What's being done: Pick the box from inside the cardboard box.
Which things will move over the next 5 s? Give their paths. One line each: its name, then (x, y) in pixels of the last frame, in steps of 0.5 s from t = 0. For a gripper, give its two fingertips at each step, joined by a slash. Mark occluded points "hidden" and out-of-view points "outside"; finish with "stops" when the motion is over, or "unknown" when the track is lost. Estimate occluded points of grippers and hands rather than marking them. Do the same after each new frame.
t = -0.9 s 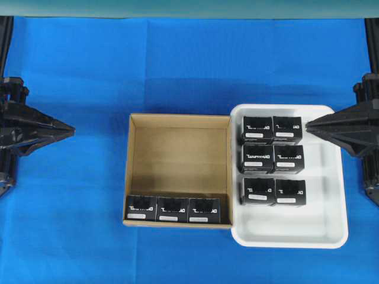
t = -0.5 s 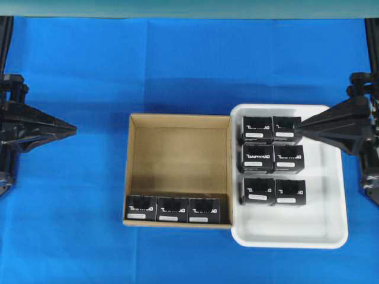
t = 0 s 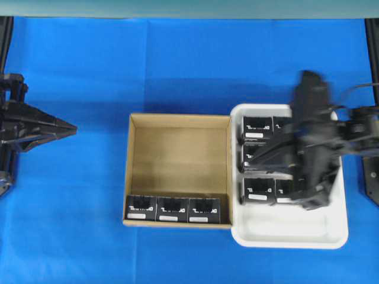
small black box with white label: (204, 211) (204, 211) (204, 211) (204, 211) (204, 211) (204, 211) (204, 209) (204, 203) (205, 196) (206, 191) (207, 192)
small black box with white label: (172, 210) (172, 210) (172, 210) (172, 210) (172, 210) (172, 210) (172, 209) (172, 206) (173, 203) stops
robot's right gripper: (254, 167)/(254, 165) (224, 182)/(224, 180) (210, 190)/(210, 182) (202, 212)/(202, 170) (198, 220)/(200, 181) (195, 226)/(197, 188) (199, 223)/(199, 185) (197, 208)/(199, 171) (198, 203)/(198, 166) (203, 212)/(201, 174) (209, 213)/(202, 175)

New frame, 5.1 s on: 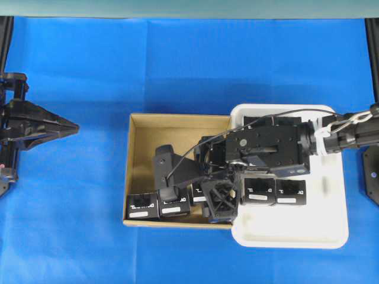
small black box with white label: (207, 192) (206, 189) (229, 192) (252, 194) (259, 202) (261, 211) (264, 220) stops
robot's right gripper: (207, 213)/(200, 175) (204, 205)/(200, 181) (202, 193)/(199, 167) (247, 203)/(244, 173) (271, 236)/(267, 207) (264, 239)/(261, 212) (263, 238)/(260, 212) (262, 242)/(259, 206) (260, 242)/(258, 205) (259, 242)/(257, 205) (246, 236)/(245, 197)

